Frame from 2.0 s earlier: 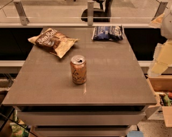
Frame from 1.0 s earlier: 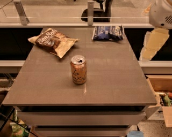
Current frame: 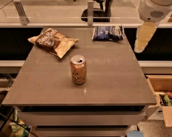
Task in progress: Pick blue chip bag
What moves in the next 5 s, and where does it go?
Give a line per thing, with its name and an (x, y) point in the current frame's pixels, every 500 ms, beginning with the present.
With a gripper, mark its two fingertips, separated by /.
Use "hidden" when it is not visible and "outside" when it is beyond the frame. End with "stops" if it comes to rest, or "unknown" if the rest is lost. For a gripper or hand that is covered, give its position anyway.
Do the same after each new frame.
robot gripper with yellow fingers: (138, 51)/(137, 8) (136, 43)/(135, 4) (134, 37)/(133, 1) (128, 36)/(128, 3) (123, 37)/(123, 7) (121, 37)/(121, 10) (119, 38)/(120, 12) (116, 40)/(117, 16) (113, 42)/(113, 20) (110, 44)/(110, 23) (109, 43)/(109, 25)

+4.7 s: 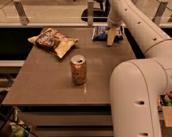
robot gripper with yellow fingers: (109, 45)/(109, 24) (109, 43)/(109, 25) (109, 41)/(109, 27) (109, 38)/(109, 29) (109, 37)/(109, 30) stops

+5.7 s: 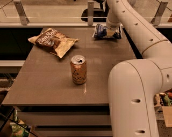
robot gripper with yellow fingers: (109, 36)/(109, 30) (109, 36)/(109, 30) (109, 36)/(109, 30) (109, 36)/(109, 30) (109, 38)/(109, 29) (108, 42)/(108, 25) (109, 45)/(108, 23) (108, 45)/(108, 24) (108, 41)/(108, 26) (109, 36)/(108, 29) (109, 35)/(108, 30)

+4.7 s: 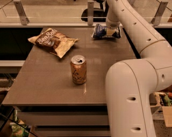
robot gripper with yellow fingers: (109, 35)/(108, 30) (109, 35)/(108, 30) (109, 35)/(108, 30) (109, 35)/(108, 30) (109, 35)/(108, 30) (109, 35)/(108, 30) (109, 35)/(108, 30) (109, 35)/(108, 30) (109, 35)/(108, 30) (108, 39)/(108, 27) (108, 45)/(107, 23)

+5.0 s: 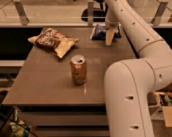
robot gripper with yellow fingers: (108, 45)/(107, 23) (108, 44)/(107, 22) (109, 43)/(108, 20) (110, 39)/(109, 15) (111, 36)/(111, 12) (110, 37)/(110, 13) (110, 39)/(111, 15) (110, 40)/(112, 17) (110, 41)/(113, 19) (109, 38)/(111, 23) (109, 34)/(110, 28)

